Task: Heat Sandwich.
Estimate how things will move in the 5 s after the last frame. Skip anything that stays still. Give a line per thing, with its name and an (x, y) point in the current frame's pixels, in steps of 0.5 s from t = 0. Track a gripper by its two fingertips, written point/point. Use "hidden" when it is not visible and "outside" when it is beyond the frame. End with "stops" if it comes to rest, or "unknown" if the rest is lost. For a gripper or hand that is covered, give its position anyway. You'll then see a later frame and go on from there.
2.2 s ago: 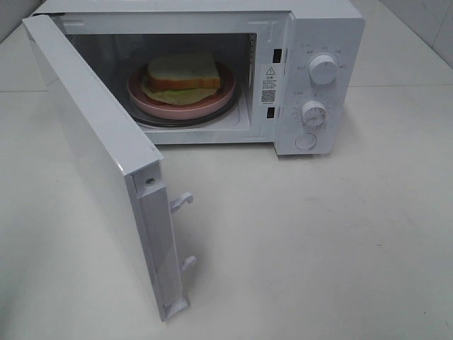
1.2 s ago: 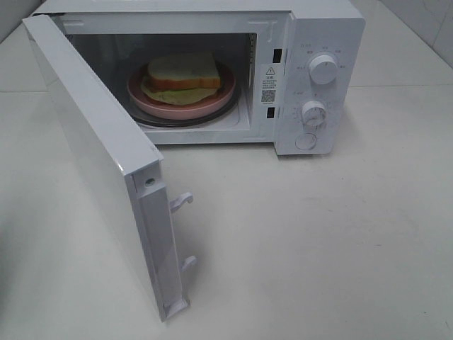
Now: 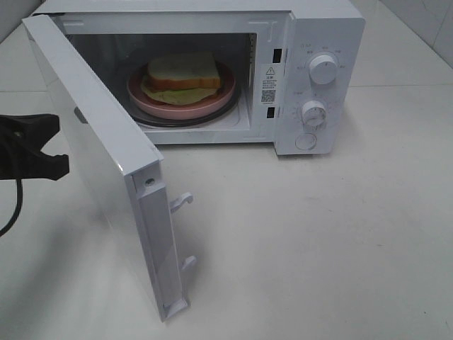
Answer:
white microwave door: (103, 157) (159, 118) (168, 93) (168, 92) stops
left gripper: (54, 119)/(57, 125) (115, 103)/(120, 109) (173, 84)/(178, 89) (222, 67)/(228, 71) (251, 70)/(256, 74) (266, 74)/(272, 78) (265, 73)/(271, 76) (239, 83)/(245, 86) (197, 101)/(203, 106) (155, 121)/(163, 126) (112, 141)/(123, 146)

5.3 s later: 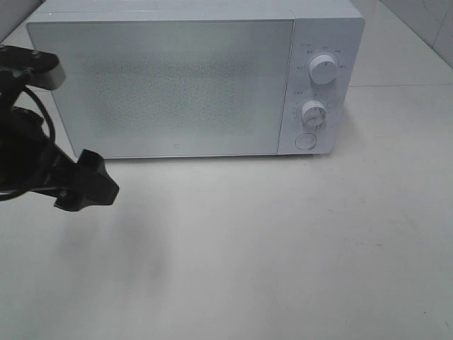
left gripper: (87, 153)/(98, 158) (0, 124)/(4, 128) outside outside outside outside outside outside outside outside outside

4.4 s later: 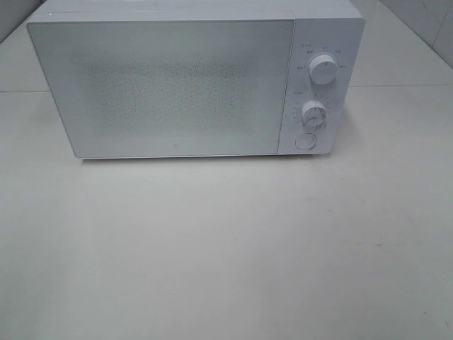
right gripper: outside outside outside outside outside (408, 75)/(412, 64) (390, 94)/(395, 85) (372, 114)/(378, 106) (359, 135)/(365, 130) (354, 146)/(362, 143) (335, 140)/(366, 137)

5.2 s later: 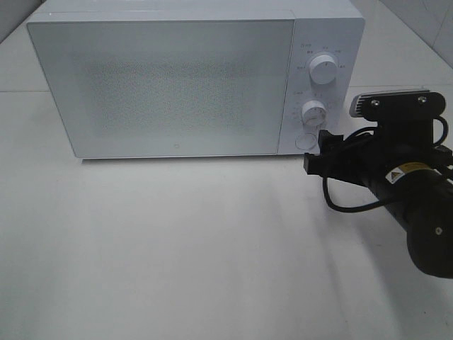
right gripper: (323, 135)/(369, 133) (297, 118)/(344, 117) (292, 114)/(338, 113) (301, 114)/(326, 113) (301, 114)/(326, 113) (303, 110)/(324, 117) (304, 106)/(322, 122) (309, 102)/(317, 125) (314, 101)/(310, 126) (317, 98)/(306, 131) (319, 94)/(304, 138)

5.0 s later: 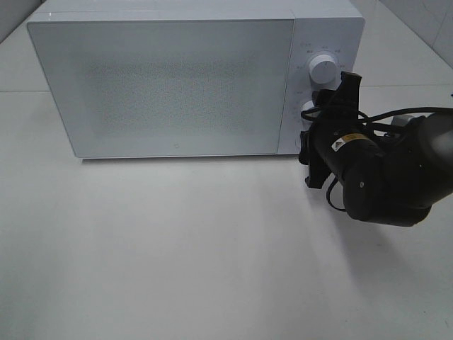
right gripper: (319, 94)/(304, 138) (322, 89)/(310, 138) (322, 107)/(321, 158) (308, 151)/(320, 182) (294, 207)/(301, 184) (364, 220)/(382, 187) outside outside outside outside outside

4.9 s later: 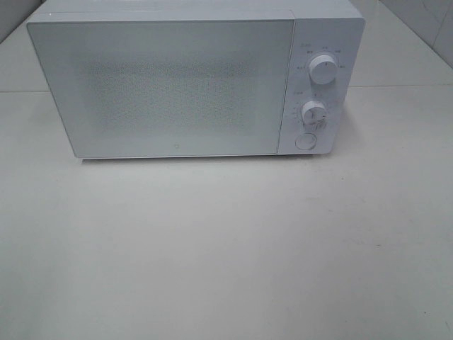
right gripper: outside outside outside (402, 85)/(406, 73) (379, 97)/(388, 87) (342, 126)/(372, 121) (320, 145)/(364, 142) (322, 137)/(354, 158) (331, 127)/(340, 173) (333, 141)/(334, 166) (324, 153)/(325, 160)

